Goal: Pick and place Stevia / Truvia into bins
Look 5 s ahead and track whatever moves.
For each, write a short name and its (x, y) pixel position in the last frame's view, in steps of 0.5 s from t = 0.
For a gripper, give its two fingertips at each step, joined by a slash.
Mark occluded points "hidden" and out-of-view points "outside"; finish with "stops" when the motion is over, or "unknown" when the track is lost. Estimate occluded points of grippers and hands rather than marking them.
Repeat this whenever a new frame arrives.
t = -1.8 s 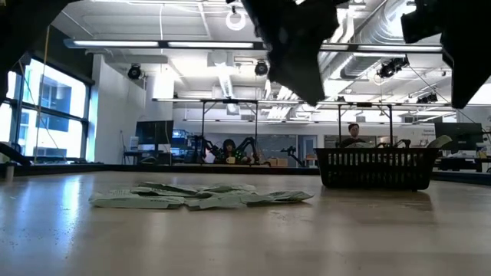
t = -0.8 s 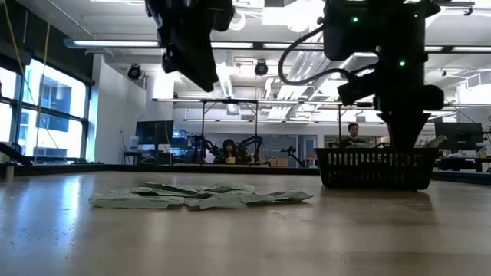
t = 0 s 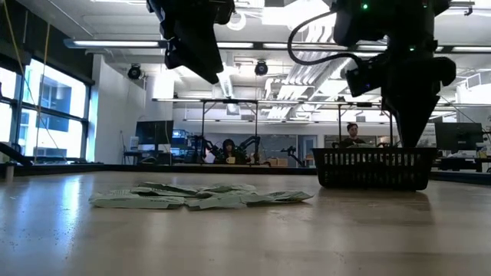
green sweetener packet: (423, 150) (428, 147) (428, 147) (416, 146) (394, 145) (381, 145) stops
green sweetener packet: (228, 189) (228, 189) (228, 189) (228, 189) (228, 189) (228, 189) (228, 189) (227, 191) (289, 147) (351, 109) (363, 144)
robot's left gripper: (216, 83)/(221, 73) (209, 79)/(212, 64) (216, 86)/(220, 72) (215, 87)/(219, 74) (216, 87)/(219, 74) (198, 98)/(199, 86) (237, 156)/(248, 144) (239, 196)/(244, 197) (289, 122)/(289, 122) (352, 102)/(352, 102) (340, 130)/(351, 122)
robot's right gripper: (408, 150)/(408, 150) (377, 144)/(376, 144) (458, 134)/(455, 135) (438, 146)/(437, 148) (383, 147)/(383, 148) (375, 132)/(375, 133) (393, 108)/(390, 117) (409, 109)/(407, 117) (407, 77)/(411, 90) (423, 57)/(427, 69) (427, 66)/(431, 75)

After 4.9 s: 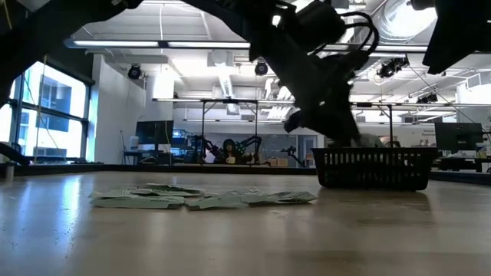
green sweetener packet: (236, 193) (236, 193) (232, 195) (264, 182) (326, 153) (351, 144) stops
green sweetener packet: (170, 189) (170, 189) (170, 189) (170, 189) (170, 189) (170, 189) (170, 189) (217, 148) (340, 87) (349, 114) (359, 141)
robot's left gripper: (350, 143)/(360, 137) (252, 118)/(250, 109) (242, 193)/(237, 194) (266, 178)/(266, 178) (356, 99)/(358, 98) (278, 106)/(282, 98) (188, 179)/(179, 180) (213, 162)/(213, 162) (345, 93)/(345, 92) (285, 119)/(289, 110) (158, 114)/(160, 102)
robot's right gripper: (426, 64)/(430, 74) (433, 76)/(434, 83) (441, 97)/(439, 101) (431, 94)/(433, 99) (439, 67)/(441, 74) (441, 70)/(440, 78) (422, 88)/(420, 95) (423, 87)/(424, 96) (428, 65)/(430, 74) (456, 60)/(449, 74) (342, 92)/(327, 114)

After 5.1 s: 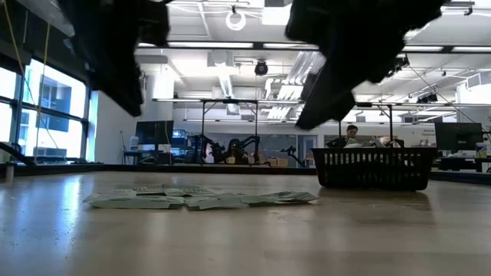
green sweetener packet: (280, 198) (270, 155) (259, 113) (299, 119) (351, 138) (372, 146) (372, 146) (372, 146) hidden hidden hidden
green sweetener packet: (143, 189) (143, 189) (143, 189) (143, 189) (143, 189) (186, 163) (291, 127) (365, 129) (366, 136) (366, 142) (366, 142)
robot's left gripper: (140, 116)/(143, 104) (119, 120)/(117, 113) (123, 119)/(120, 112) (132, 141)/(132, 137) (147, 182)/(144, 177) (176, 191)/(176, 193) (318, 68)/(318, 68) (327, 121)/(335, 115) (177, 124)/(175, 117) (116, 151)/(73, 153) (122, 203)/(83, 208)
robot's right gripper: (318, 100)/(305, 123) (297, 200)/(286, 196) (275, 154)/(275, 154) (382, 92)/(382, 92) (381, 120)/(386, 126) (383, 95)/(390, 102) (421, 67)/(426, 75) (438, 68)/(441, 77) (396, 81)/(390, 96) (356, 101)/(353, 117) (351, 99)/(352, 116)

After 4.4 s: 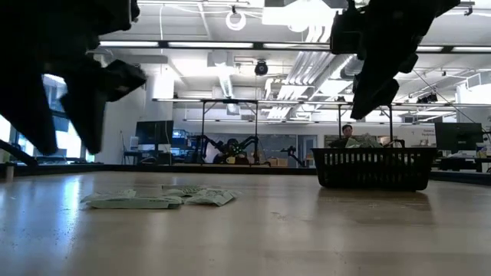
green sweetener packet: (108, 196) (109, 197) (148, 169) (312, 95) (352, 141) (350, 145) (349, 146) (349, 146) (349, 146) (349, 146) hidden
green sweetener packet: (134, 202) (139, 202) (131, 203) (131, 203) (131, 203) (131, 203) (153, 169) (180, 126) (207, 84) (325, 98) (346, 142)
robot's left gripper: (95, 151)/(50, 152) (123, 198)/(75, 203) (122, 175)/(119, 176) (325, 88)/(325, 87) (308, 127)/(313, 126) (200, 115)/(200, 107) (106, 147)/(73, 132) (151, 209)/(132, 218) (164, 143)/(162, 143) (336, 91)/(337, 90) (330, 126)/(336, 124)
robot's right gripper: (358, 101)/(354, 117) (352, 99)/(353, 116) (336, 48)/(339, 67) (409, 22)/(412, 33) (431, 47)/(429, 58) (366, 49)/(356, 72) (297, 92)/(289, 107) (323, 106)/(315, 114) (378, 46)/(378, 51) (401, 32)/(402, 37) (417, 60)/(414, 67)

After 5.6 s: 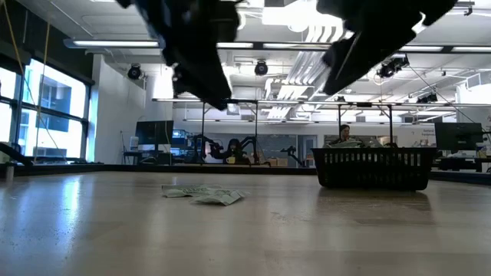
green sweetener packet: (219, 198) (233, 197) (246, 195) (274, 185) (313, 169) (351, 152) (366, 146) stops
green sweetener packet: (188, 191) (188, 191) (188, 191) (192, 191) (198, 191) (204, 191) (218, 190) (236, 188) (255, 171) (273, 150) (302, 145)
robot's left gripper: (227, 109)/(231, 98) (153, 122)/(156, 112) (127, 124)/(129, 116) (163, 107)/(161, 96) (190, 155)/(188, 146) (200, 192)/(201, 194) (271, 150)/(272, 150) (282, 112)/(286, 109) (227, 180)/(252, 177) (261, 184)/(262, 185) (356, 79)/(357, 79)
robot's right gripper: (343, 78)/(329, 91) (254, 127)/(234, 133) (248, 208)/(233, 203) (274, 96)/(273, 96) (366, 132)/(366, 132) (376, 90)/(376, 90) (407, 47)/(413, 53) (434, 52)/(436, 57) (442, 85)/(443, 86) (442, 85)/(444, 87) (429, 60)/(433, 67)

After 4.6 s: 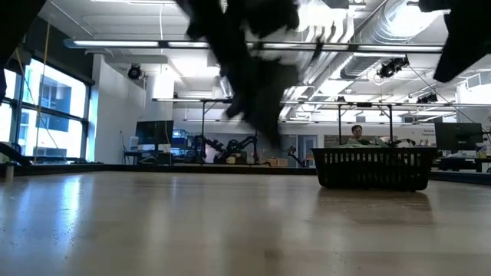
green sweetener packet: (276, 146) (308, 144) (340, 143) (359, 143) stops
robot's left gripper: (277, 158)/(279, 158) (361, 110)/(362, 109) (354, 84)/(366, 76) outside outside (166, 15)/outside (108, 100)/(101, 80) (109, 96)/(101, 75) (123, 73)/(113, 49) (116, 95)/(106, 72) (118, 100)/(108, 78)
robot's right gripper: (436, 80)/(440, 83) (432, 63)/(436, 69) (434, 61)/(437, 69) outside outside outside/(408, 25) (433, 70)/(423, 96) outside/(477, 144) outside/(468, 146) (489, 123)/(467, 146) outside/(466, 131)

